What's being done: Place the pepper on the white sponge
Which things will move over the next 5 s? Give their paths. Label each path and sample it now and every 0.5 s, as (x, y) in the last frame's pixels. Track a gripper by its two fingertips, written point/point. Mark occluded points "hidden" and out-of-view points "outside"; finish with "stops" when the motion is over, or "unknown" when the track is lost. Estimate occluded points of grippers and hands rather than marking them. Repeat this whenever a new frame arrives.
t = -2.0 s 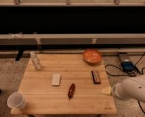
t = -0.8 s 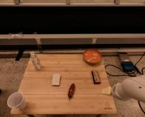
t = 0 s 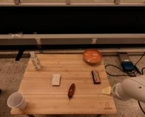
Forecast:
dark red chili pepper: (72, 91) (72, 91) (72, 91) (72, 91) (72, 91) (72, 91) (72, 91) (71, 91) (68, 87) (63, 84) (63, 83)
robot's right gripper: (102, 92)/(121, 97) (102, 92)/(121, 97) (89, 90)/(107, 93) (74, 89)/(91, 90) (68, 92)/(84, 91) (62, 94)/(78, 92) (64, 92)/(79, 90) (68, 92)/(75, 91) (69, 88)/(70, 88) (63, 84)/(64, 84) (63, 84)/(64, 84)

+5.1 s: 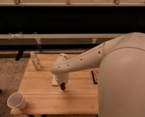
dark red chili pepper: (62, 83) (62, 83) (62, 83) (56, 81) (53, 79) (54, 78) (55, 78) (61, 77) (69, 77) stops
robot's right gripper: (63, 84)/(64, 84) (63, 84)/(64, 83) (62, 83)/(63, 83) (56, 81)/(57, 81) (53, 79)/(54, 79) (50, 81)/(58, 78) (47, 82)/(61, 76) (49, 80)/(62, 75) (49, 81)/(63, 75) (54, 77)/(67, 73) (59, 75)/(73, 73)

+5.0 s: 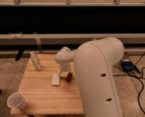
dark red chili pepper: (69, 77) (69, 77) (70, 77) (70, 77) (64, 79) (57, 80) (54, 80) stops
robot's right gripper: (59, 75)/(73, 73) (63, 74)/(77, 74) (67, 76)/(77, 76) (70, 77)/(72, 77) (64, 78)/(65, 78) (56, 79)/(57, 79) (52, 79)/(53, 79) (53, 79)/(54, 79) (53, 80)/(56, 78) (49, 82)/(60, 76) (48, 82)/(61, 75)

